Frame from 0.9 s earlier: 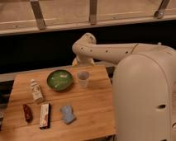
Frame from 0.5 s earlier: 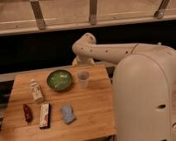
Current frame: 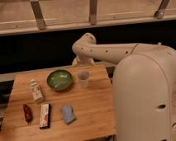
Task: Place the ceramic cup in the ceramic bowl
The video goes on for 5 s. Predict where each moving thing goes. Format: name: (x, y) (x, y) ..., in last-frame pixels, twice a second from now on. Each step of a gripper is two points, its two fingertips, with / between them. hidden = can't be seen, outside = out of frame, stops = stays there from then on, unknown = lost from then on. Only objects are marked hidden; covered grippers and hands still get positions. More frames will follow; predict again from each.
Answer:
translucent white cup: (83, 79) (83, 79) (83, 79) (83, 79) (83, 79) (83, 79) (83, 79) (83, 79) (84, 78) (84, 75) (83, 70)
robot's right gripper: (74, 66)/(91, 65) (74, 66)/(91, 65) (74, 66)/(91, 65) (75, 68)/(93, 65) (81, 71)/(98, 70) (82, 74)/(99, 72) (82, 74)/(99, 73) (84, 76)/(99, 76) (87, 77)/(92, 77) (89, 76)/(90, 76) (88, 71)/(89, 71)

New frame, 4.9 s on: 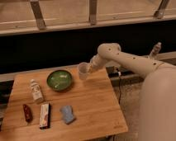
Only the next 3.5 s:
translucent white cup: (84, 71) (80, 67) (71, 69) (63, 71) (59, 74) (57, 75) (58, 76) (59, 77)
robot's right gripper: (88, 71)/(89, 71) (85, 68)/(86, 68) (75, 67)/(76, 67) (67, 70)/(68, 70) (62, 73)/(63, 73) (61, 74)/(65, 73) (56, 75)/(70, 71) (55, 75)/(70, 71)

